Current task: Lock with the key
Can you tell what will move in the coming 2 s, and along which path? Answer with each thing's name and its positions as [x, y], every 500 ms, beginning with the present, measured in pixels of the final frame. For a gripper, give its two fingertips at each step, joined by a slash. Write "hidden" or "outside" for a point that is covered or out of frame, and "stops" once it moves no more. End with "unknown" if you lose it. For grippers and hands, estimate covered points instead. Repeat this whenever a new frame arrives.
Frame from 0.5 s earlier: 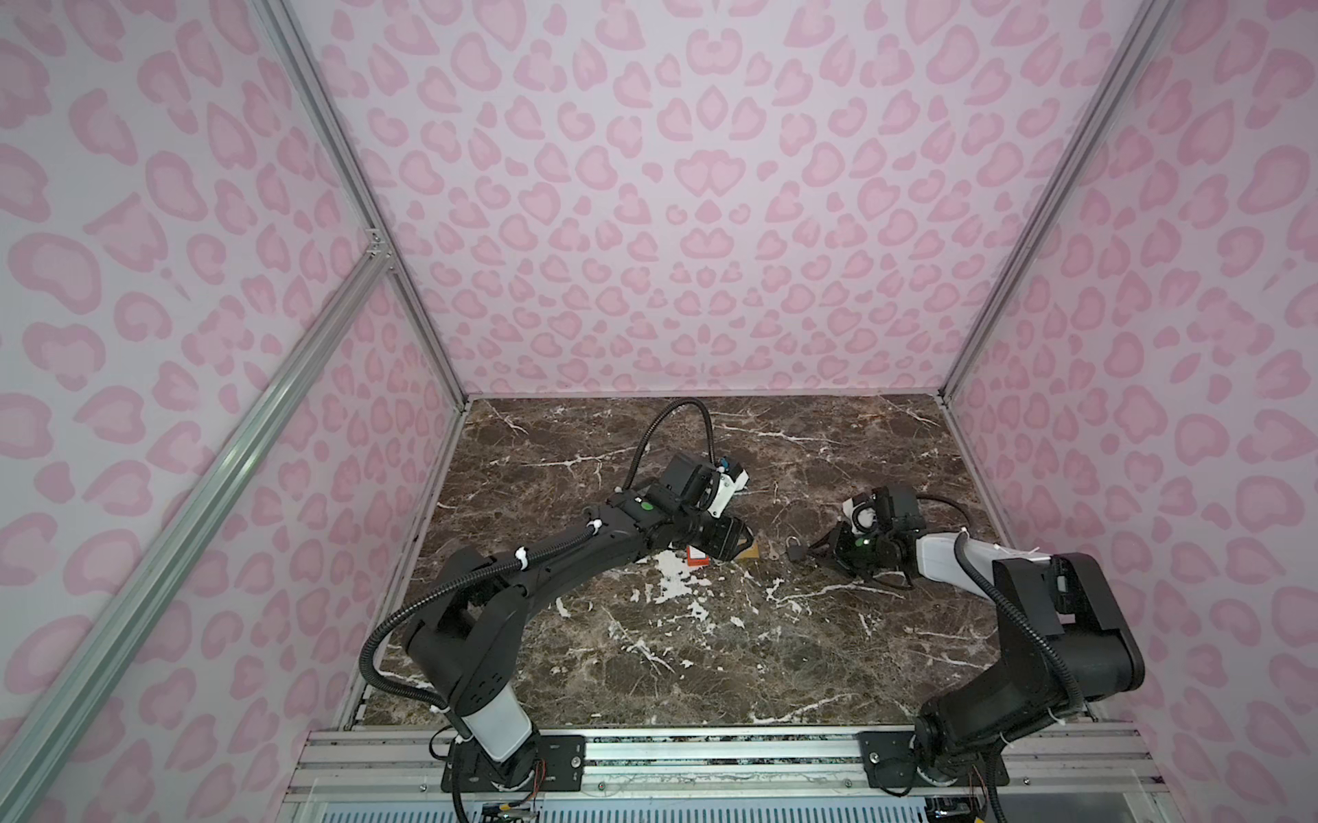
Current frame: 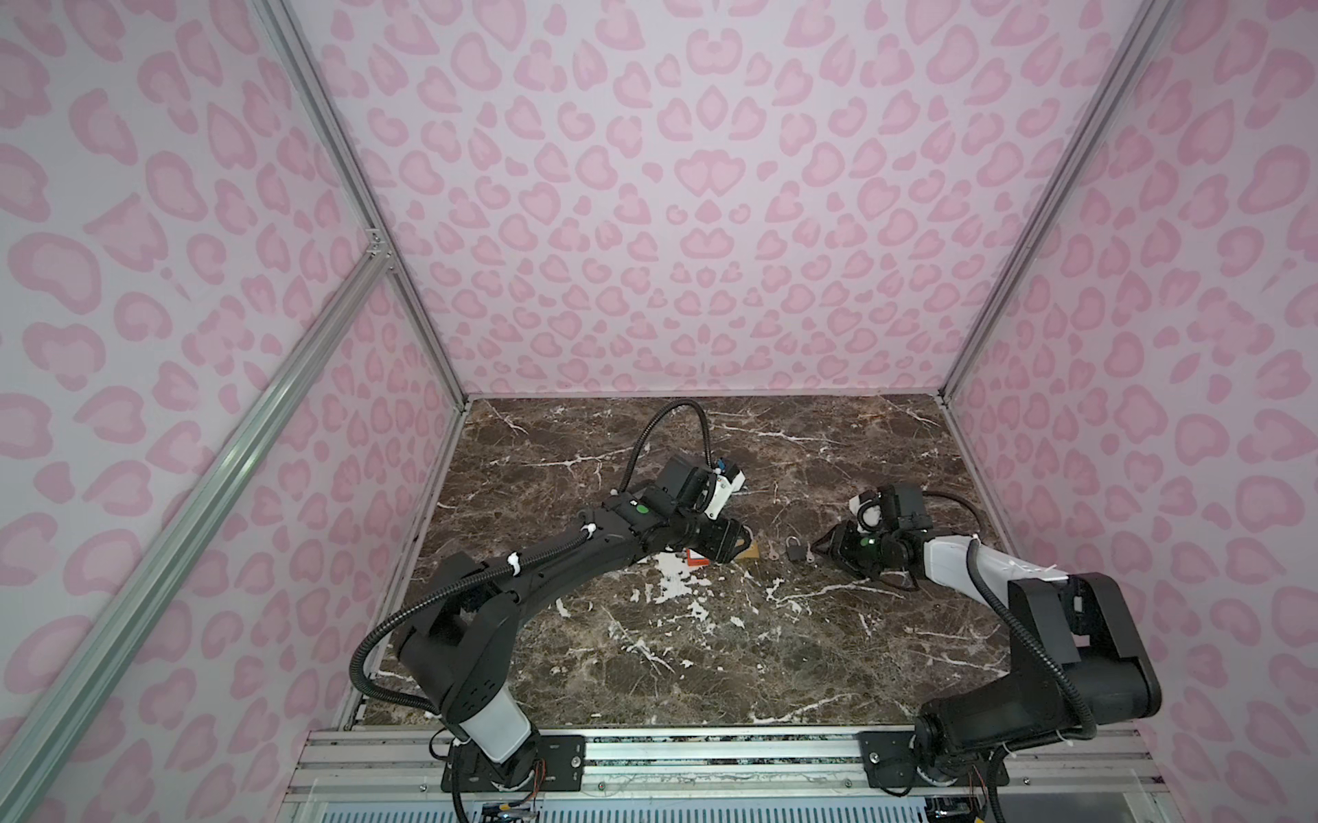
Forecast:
robot's left gripper: [726, 531]/[749, 543] [632, 505]/[681, 514] [485, 530]/[540, 512] [487, 531]/[539, 518] [499, 502]/[549, 495]
robot's right gripper: [812, 548]/[825, 558] [832, 521]/[875, 532] [901, 514]/[956, 531] [898, 513]/[952, 529] [888, 497]/[941, 511]

